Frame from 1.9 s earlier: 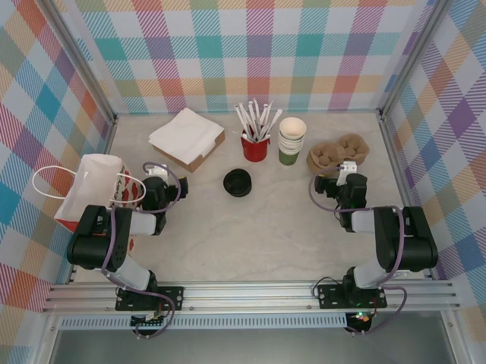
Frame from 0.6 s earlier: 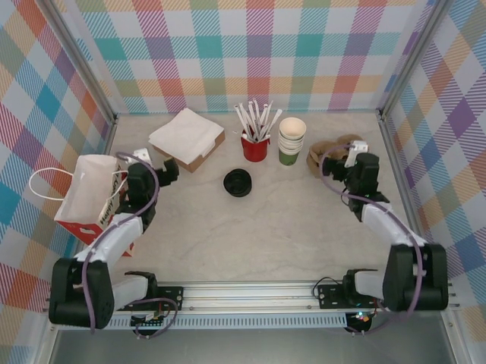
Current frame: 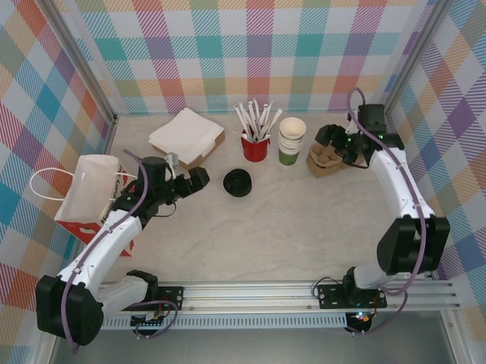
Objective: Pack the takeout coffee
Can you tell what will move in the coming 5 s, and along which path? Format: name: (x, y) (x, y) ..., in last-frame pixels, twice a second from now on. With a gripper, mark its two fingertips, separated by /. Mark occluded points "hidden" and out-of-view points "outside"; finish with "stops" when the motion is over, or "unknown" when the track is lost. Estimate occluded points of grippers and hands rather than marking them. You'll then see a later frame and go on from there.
green paper cup: (292, 135) (291, 135) (290, 135) (289, 135) (291, 136) (291, 135) (291, 136) (289, 140) (288, 145) (288, 150) (289, 153)
stack of paper cups: (291, 143) (290, 143) (290, 143) (289, 143) (290, 143) (290, 144) (290, 145) (288, 149) (287, 153) (287, 157) (288, 161)
robot's left gripper: (187, 187)/(207, 176) (195, 194)/(215, 183) (193, 194)/(213, 183) (191, 195)/(212, 185) (191, 195)/(212, 185) (191, 195)/(212, 184) (191, 196)/(212, 186) (191, 196)/(211, 186) (191, 196)/(212, 185) (192, 197)/(213, 185) (196, 193)/(217, 182)
robot's right gripper: (318, 139)/(334, 150) (298, 130)/(307, 135) (300, 130)/(304, 132) (300, 132)/(305, 135) (300, 132)/(305, 134) (303, 133)/(304, 133) (304, 129)/(305, 129) (302, 136)/(303, 136) (300, 140)/(301, 140) (301, 143)/(303, 144) (302, 148)/(304, 148)

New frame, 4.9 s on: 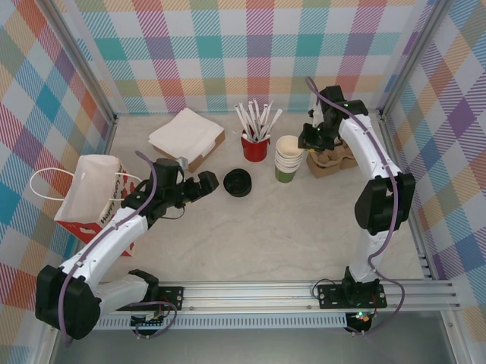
green paper cup: (289, 153) (289, 154) (289, 155) (289, 157) (289, 158) (289, 159) (289, 159) (289, 160) (291, 157) (295, 141) (290, 150)
stack of paper cups: (288, 161) (287, 162) (286, 164) (286, 166) (286, 167) (286, 168) (287, 169) (288, 170) (288, 170) (284, 170) (283, 171)
robot's left gripper: (196, 193)/(216, 182) (208, 184)/(229, 174) (252, 184)/(269, 169) (263, 179)/(277, 163) (266, 178)/(280, 161) (266, 177)/(280, 160) (266, 177)/(280, 160) (265, 179)/(279, 161) (265, 178)/(279, 161) (263, 176)/(278, 160) (220, 170)/(244, 159)
robot's right gripper: (301, 147)/(305, 149) (302, 145)/(302, 146) (302, 150)/(303, 150) (302, 152)/(303, 152) (302, 154)/(303, 154) (303, 154)/(304, 154) (303, 155)/(303, 155) (302, 155)/(302, 155) (305, 153)/(305, 153) (309, 140)/(309, 140) (318, 133)/(318, 133)

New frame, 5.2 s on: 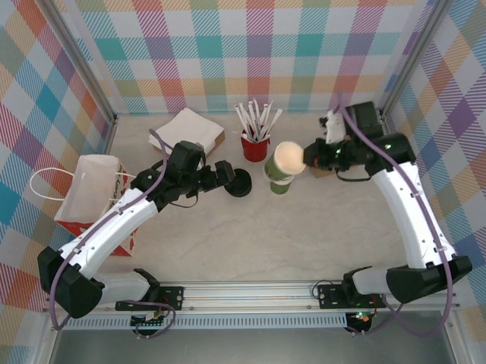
green paper cup: (285, 161) (257, 213) stops
black cup lid: (237, 181) (237, 181) (237, 181) (237, 181) (237, 181) (237, 181) (239, 180) (243, 171) (248, 163) (254, 164) (259, 171)
robot's left gripper: (204, 183)/(229, 173) (190, 202)/(216, 191) (190, 203)/(216, 192) (198, 192)/(222, 182) (214, 187)/(231, 181) (220, 186)/(230, 183) (223, 185)/(226, 184) (227, 175)/(229, 174) (240, 172)/(242, 171) (248, 174)/(250, 173) (242, 179)/(253, 173)
robot's right gripper: (302, 159)/(303, 159) (270, 205)/(271, 205) (265, 209)/(271, 208) (271, 189)/(287, 186) (279, 191)/(301, 188) (279, 192)/(299, 189) (279, 192)/(299, 190) (270, 188)/(287, 188) (251, 177)/(265, 177) (249, 171)/(259, 170) (256, 171)/(262, 170)

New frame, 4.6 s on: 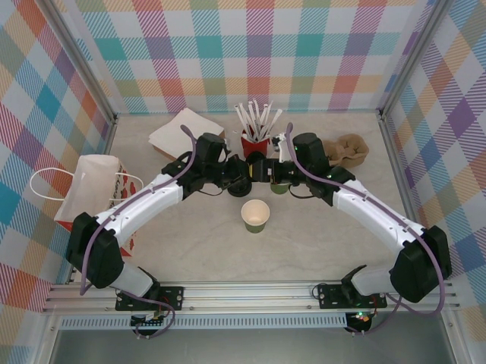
black cup lid: (255, 165) (259, 173) (262, 179) (261, 179) (260, 181) (258, 181) (257, 177) (257, 172) stops
robot's left gripper: (249, 174)/(251, 173) (239, 180)/(252, 173) (232, 180)/(244, 165) (245, 172)/(250, 155) (249, 175)/(254, 157) (256, 172)/(258, 164) (259, 169)/(260, 167) stops
robot's right gripper: (249, 170)/(258, 170) (259, 173)/(264, 172) (263, 178)/(268, 175) (261, 179)/(265, 176) (259, 178)/(263, 174) (256, 178)/(261, 174) (257, 191)/(271, 177) (274, 200)/(288, 176) (265, 187)/(274, 160) (258, 181)/(261, 155) (258, 184)/(259, 160)

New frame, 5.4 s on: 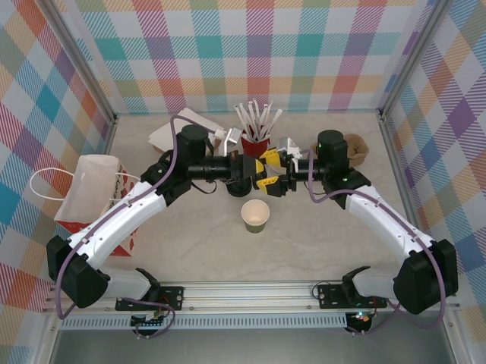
black cup lid: (259, 174) (264, 185) (263, 196) (260, 206) (258, 210) stops
robot's left gripper: (262, 169)/(263, 168) (255, 171)/(262, 169) (212, 189)/(225, 185) (188, 217)/(204, 211) (181, 223)/(199, 216) (180, 223)/(198, 217) (180, 223)/(198, 216) (180, 223)/(198, 216) (180, 223)/(199, 217) (198, 218)/(216, 210) (230, 212)/(244, 202)
robot's right gripper: (257, 183)/(259, 163) (261, 191)/(265, 173) (262, 200)/(271, 184) (253, 213)/(264, 198) (251, 214)/(262, 198) (250, 216)/(261, 200) (248, 218)/(259, 202) (248, 219)/(260, 201) (247, 220)/(261, 200) (255, 208)/(275, 187) (262, 203)/(282, 197)

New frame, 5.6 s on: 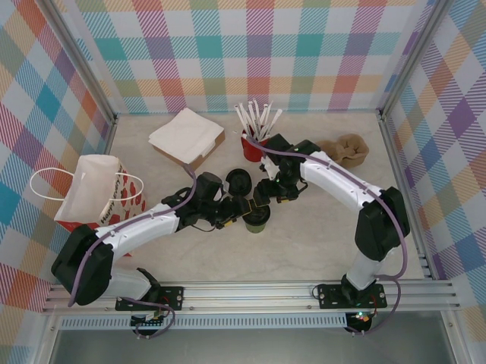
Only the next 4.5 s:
black cup lid: (257, 213) (257, 213) (257, 213) (257, 213) (257, 213) (256, 213) (253, 213) (244, 208) (259, 203) (259, 203)
robot's left gripper: (236, 219)/(250, 211) (237, 219)/(249, 212) (236, 220)/(248, 213) (236, 220)/(246, 214) (235, 220)/(247, 213) (221, 208)/(239, 200) (209, 211)/(230, 205) (207, 211)/(228, 204) (214, 208)/(233, 199) (231, 207)/(248, 198)
robot's right gripper: (260, 204)/(277, 201) (261, 205)/(274, 203) (260, 206)/(271, 205) (260, 208)/(269, 208) (259, 206)/(271, 205) (258, 205)/(276, 203) (249, 216)/(268, 215) (239, 205)/(257, 203) (251, 196)/(270, 193) (264, 202)/(275, 200)

